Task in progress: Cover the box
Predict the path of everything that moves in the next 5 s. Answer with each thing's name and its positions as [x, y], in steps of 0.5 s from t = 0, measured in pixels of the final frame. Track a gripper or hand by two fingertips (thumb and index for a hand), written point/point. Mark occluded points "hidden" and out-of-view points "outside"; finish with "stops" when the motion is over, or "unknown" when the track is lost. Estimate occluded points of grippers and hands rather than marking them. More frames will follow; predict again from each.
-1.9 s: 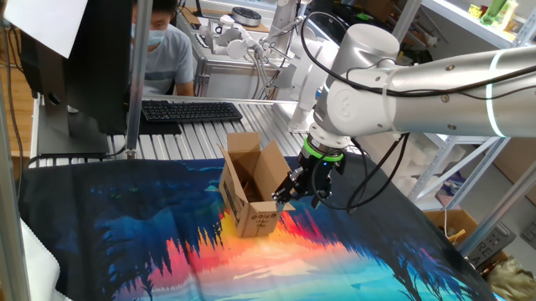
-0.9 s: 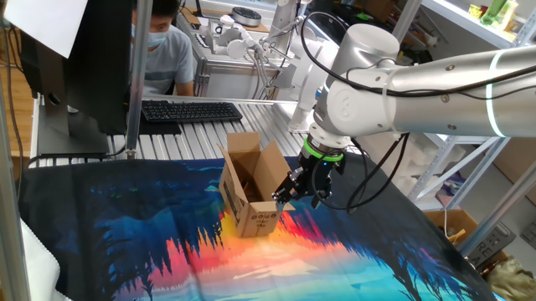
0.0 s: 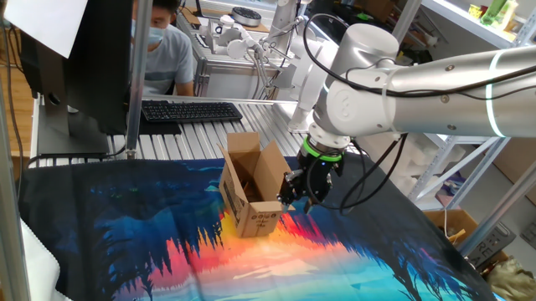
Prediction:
operator's hand: outside outside outside [206, 38]/[217, 31] [207, 40]/[218, 30] [207, 39]/[218, 29] [206, 36]/[216, 26] [205, 33]/[214, 20] [203, 31]/[212, 16] stops
gripper: [282, 212]/[306, 212] [291, 213]/[296, 214] [294, 213]/[294, 213] [294, 213]/[294, 213] [294, 214]/[294, 214] [294, 215]/[294, 215] [291, 211]/[291, 211] [285, 191]/[285, 191] [280, 181]/[280, 181] [277, 178]/[277, 178] [276, 177]/[276, 177]

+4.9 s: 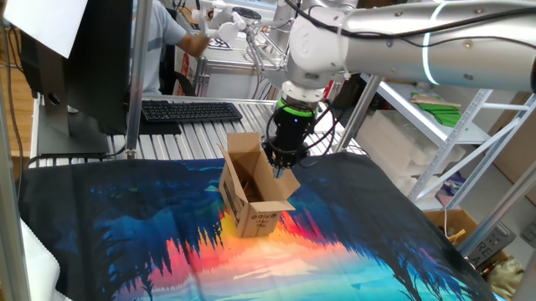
operator's hand: [201, 29]/[210, 14] [201, 29]/[210, 14] [201, 28]/[210, 14] [202, 30]/[211, 16] [205, 34]/[215, 27] [207, 37]/[216, 33] [206, 36]/[215, 30] [203, 34]/[212, 26] [201, 33]/[210, 24] [200, 32]/[209, 22] [199, 31]/[208, 20]
gripper: [276, 177]/[276, 177] [277, 178]/[277, 178] [277, 178]/[277, 178] [278, 178]/[278, 178] [277, 177]/[277, 177] [278, 178]/[278, 178] [273, 172]/[273, 172] [264, 152]/[264, 152] [262, 145]/[262, 145] [259, 139]/[259, 139] [257, 137]/[257, 137]

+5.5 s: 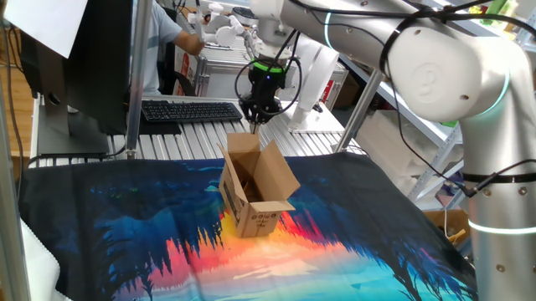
gripper: [253, 132]/[253, 132] [253, 132]/[253, 132] [253, 133]/[253, 133] [252, 131]/[252, 131] [253, 133]/[253, 133] [251, 129]/[251, 129] [251, 126]/[251, 126] stops

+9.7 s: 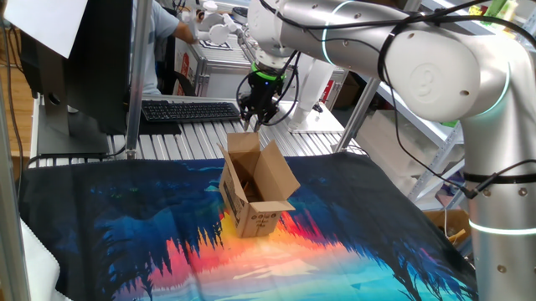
brown cardboard box: [255, 187] [255, 187] [255, 187] [255, 187] [255, 187] [255, 187] [256, 187] [260, 184] [262, 183] [262, 180] [265, 177]
operator's hand: [191, 27]/[200, 16] [191, 27]/[200, 15] [190, 26]/[198, 14] [189, 26]/[197, 15] [189, 27]/[196, 15] [188, 27]/[196, 16] [188, 29]/[195, 19] [188, 29]/[195, 19] [189, 29]/[196, 19] [192, 33]/[199, 25] [194, 34]/[202, 28]
gripper: [247, 128]/[253, 130] [247, 128]/[253, 130] [247, 130]/[254, 132] [244, 128]/[256, 133] [245, 129]/[255, 135] [245, 130]/[254, 137] [247, 133]/[252, 138] [249, 134]/[250, 135] [248, 134]/[249, 135] [250, 134]/[250, 134] [255, 142]/[256, 142]

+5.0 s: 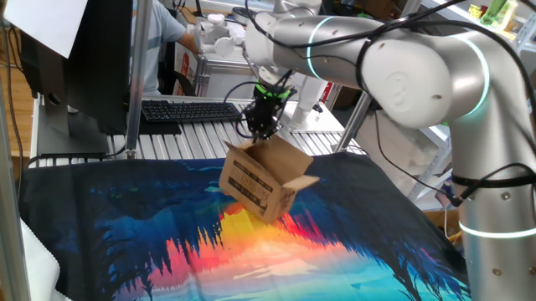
operator's hand: [194, 34]/[202, 28] [195, 35]/[203, 29] [197, 37]/[205, 32] [198, 38]/[207, 34] stops
gripper: [255, 142]/[256, 143] [248, 138]/[254, 143] [246, 138]/[262, 149] [245, 138]/[262, 150] [245, 138]/[262, 150] [245, 138]/[262, 150] [244, 137]/[263, 150] [257, 133]/[274, 143] [255, 126]/[271, 135] [254, 127]/[266, 134] [254, 131]/[255, 132]

